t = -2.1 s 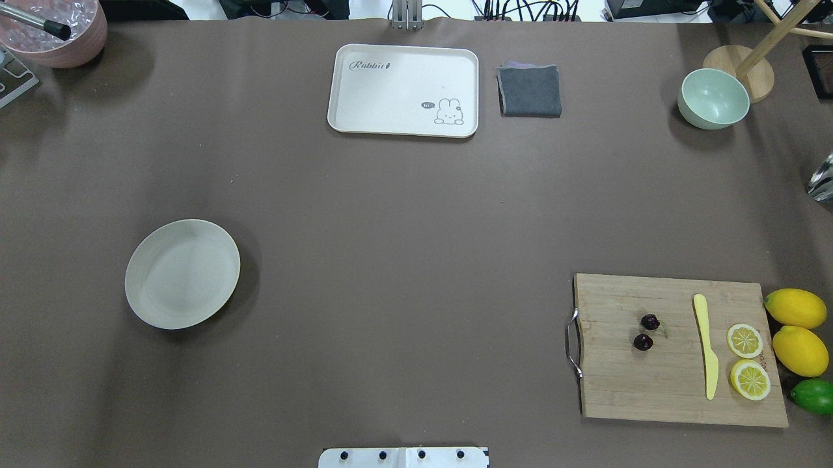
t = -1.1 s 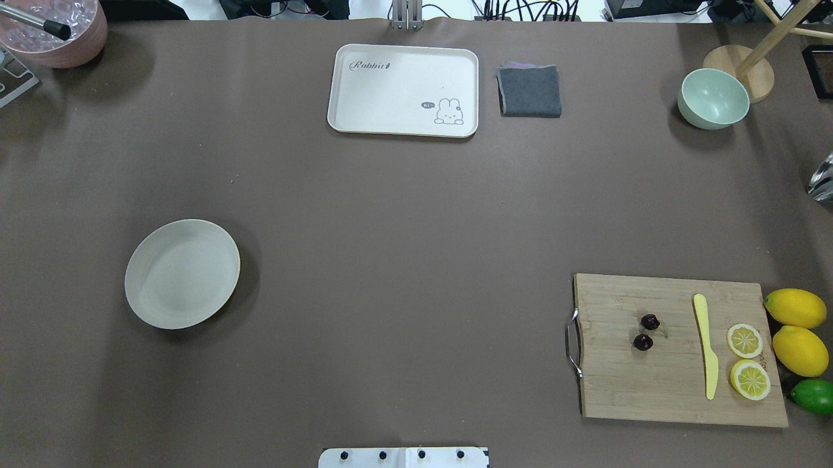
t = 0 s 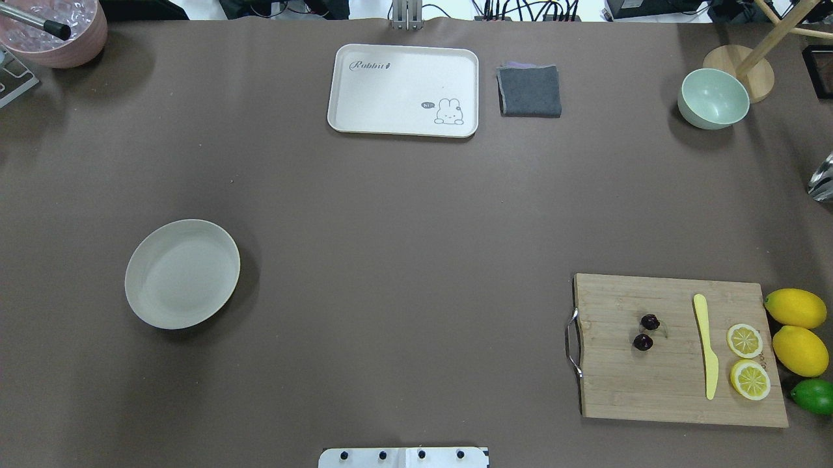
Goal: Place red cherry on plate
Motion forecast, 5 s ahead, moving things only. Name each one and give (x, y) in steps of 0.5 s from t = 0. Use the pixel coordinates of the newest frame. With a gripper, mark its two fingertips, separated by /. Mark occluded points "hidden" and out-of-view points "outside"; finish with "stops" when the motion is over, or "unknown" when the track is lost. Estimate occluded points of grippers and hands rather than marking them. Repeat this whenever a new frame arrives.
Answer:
round cream plate: (182, 274) (182, 274) (182, 274) (182, 274) (182, 274) (182, 274) (187, 272) (192, 270) (217, 249) (259, 214) (335, 214)
robot's left gripper: outside outside outside (83, 259)/(124, 251) (140, 265)/(181, 258) (132, 270)/(173, 266) (125, 274)/(162, 272) (145, 275)/(151, 275) (150, 271)/(152, 271) (171, 207)/(173, 207) (297, 235)/(299, 234)

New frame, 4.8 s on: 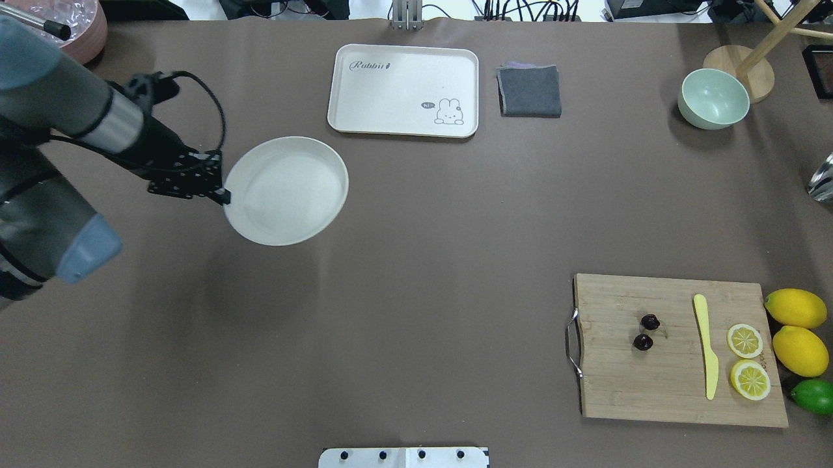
round cream plate: (285, 191) (389, 252) (413, 266) (411, 254) (409, 241) (407, 233) stops
robot's left gripper: (254, 214)/(255, 214) (344, 272)/(345, 271) (368, 286)/(369, 285) (357, 256)/(359, 255) (349, 249)/(372, 242) (291, 227)/(335, 209) (139, 178)/(188, 173) outside outside outside outside
robot's right gripper: outside outside outside outside outside outside outside outside outside outside (740, 201)/(788, 206)

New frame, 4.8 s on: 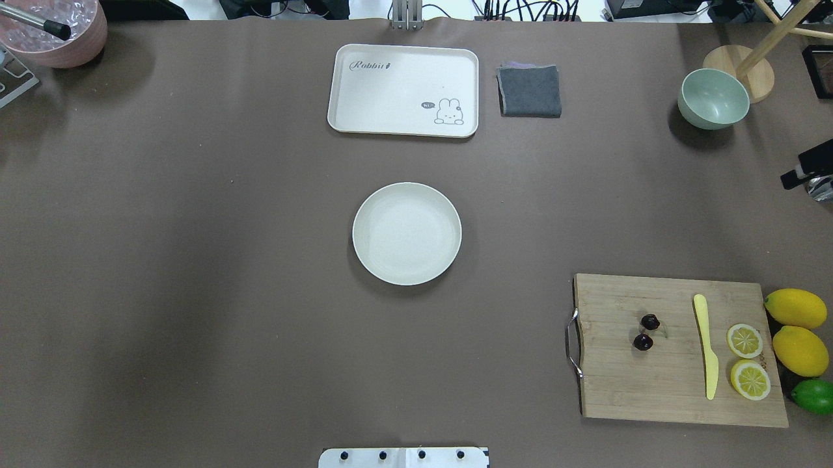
pair of dark red cherries: (647, 333) (647, 333) (647, 333) (647, 333) (647, 333) (647, 333) (648, 334) (623, 295) (551, 250) (480, 240) (433, 247)
robot's right gripper: (785, 183)/(832, 187) (698, 235)/(748, 240) (667, 274)/(719, 279) (647, 302)/(700, 307) (634, 316)/(684, 319) (630, 317)/(670, 319) (638, 317)/(654, 318) (621, 280)/(633, 282) (557, 223)/(569, 226) (467, 228)/(480, 231) (435, 232)/(446, 235)

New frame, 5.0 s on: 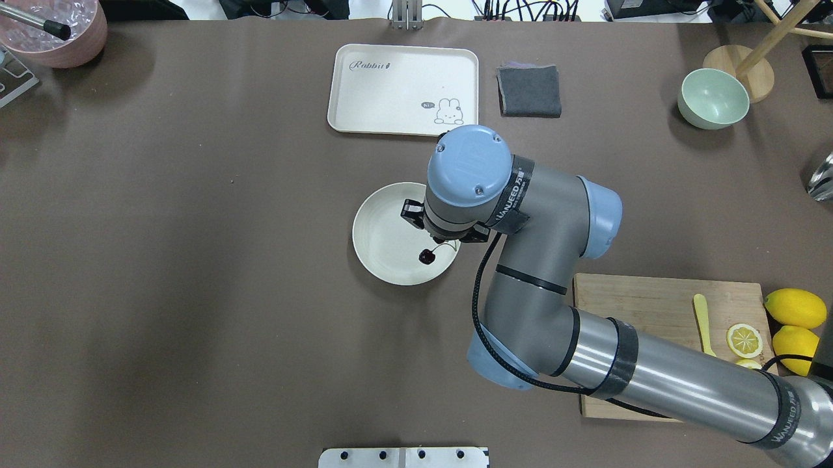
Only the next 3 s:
robot's right gripper: (436, 231)/(447, 235) (427, 227)/(439, 230) (425, 213)/(467, 225) (541, 200)/(596, 209) (695, 201)/(755, 199) outside outside

